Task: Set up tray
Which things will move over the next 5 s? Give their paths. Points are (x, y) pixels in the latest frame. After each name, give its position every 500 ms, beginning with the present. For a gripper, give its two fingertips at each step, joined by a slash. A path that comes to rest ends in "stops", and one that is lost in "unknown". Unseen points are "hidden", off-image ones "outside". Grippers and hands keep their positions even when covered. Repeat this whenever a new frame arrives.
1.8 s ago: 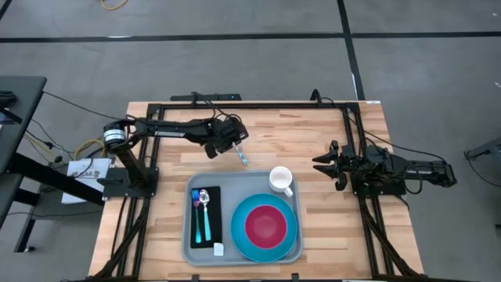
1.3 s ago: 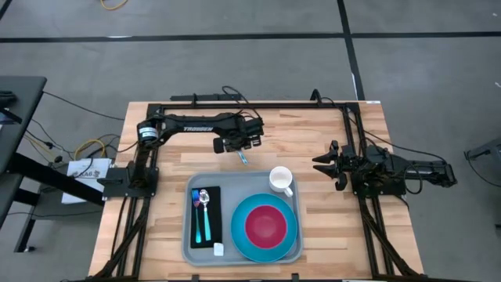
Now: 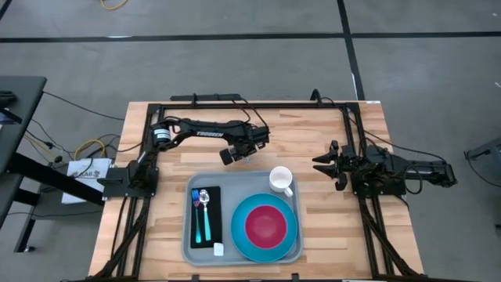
knife with teal handle: (236, 146) (236, 146) (237, 144) (226, 150) (215, 156) (203, 188) (211, 201) (214, 201) (214, 205) (214, 208) (214, 210)
robot's left gripper: (242, 157)/(248, 155) (242, 158)/(245, 157) (242, 158)/(243, 158) (237, 144)/(238, 144) (213, 166)/(214, 166) (200, 213)/(201, 213) (210, 225)/(211, 225) (212, 221)/(214, 221) (215, 226)/(216, 226) (214, 228)/(216, 228) (212, 226)/(222, 226)

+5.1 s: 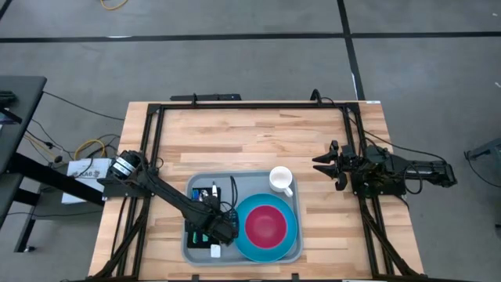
robot's left gripper: (212, 223)/(222, 223) (239, 206)/(248, 212) (250, 177)/(254, 193) (190, 129)/(195, 143) (171, 139)/(169, 152) (155, 155)/(148, 167) (166, 170)/(157, 181) (175, 178)/(167, 187) (186, 171)/(181, 181) (195, 173)/(192, 183) (198, 172)/(195, 182)

